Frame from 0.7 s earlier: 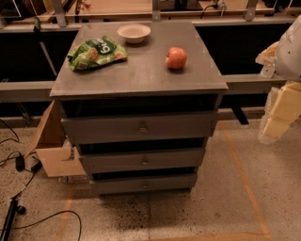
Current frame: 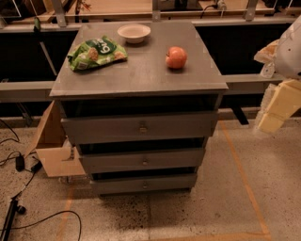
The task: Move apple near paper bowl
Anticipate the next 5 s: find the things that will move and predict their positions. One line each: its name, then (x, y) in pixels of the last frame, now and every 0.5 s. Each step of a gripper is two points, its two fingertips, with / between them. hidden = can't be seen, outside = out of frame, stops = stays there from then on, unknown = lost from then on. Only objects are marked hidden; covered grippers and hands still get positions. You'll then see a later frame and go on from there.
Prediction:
robot gripper with yellow fingers: (260, 132)/(256, 57) (234, 105)/(242, 49) (209, 86)/(226, 50) (189, 75)/(214, 53) (186, 77)/(220, 57) (189, 78)/(222, 58) (184, 75)/(218, 53) (177, 71)/(211, 46) (170, 69)/(203, 43) (165, 66)/(194, 42) (163, 62)/(185, 44)

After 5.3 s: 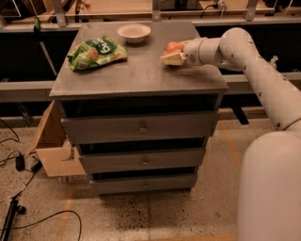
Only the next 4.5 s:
red apple: (174, 53) (166, 40) (156, 38) (147, 40) (142, 41) (139, 41) (135, 44) (136, 45) (135, 47) (135, 48)
robot gripper with yellow fingers: (162, 59)/(180, 44) (155, 45)/(171, 32) (145, 43)/(162, 31) (137, 44)/(153, 32) (131, 45)/(147, 33) (128, 44)/(145, 33) (119, 48)/(145, 29) (124, 46)/(150, 28) (135, 43)/(163, 26) (153, 37)/(182, 20)

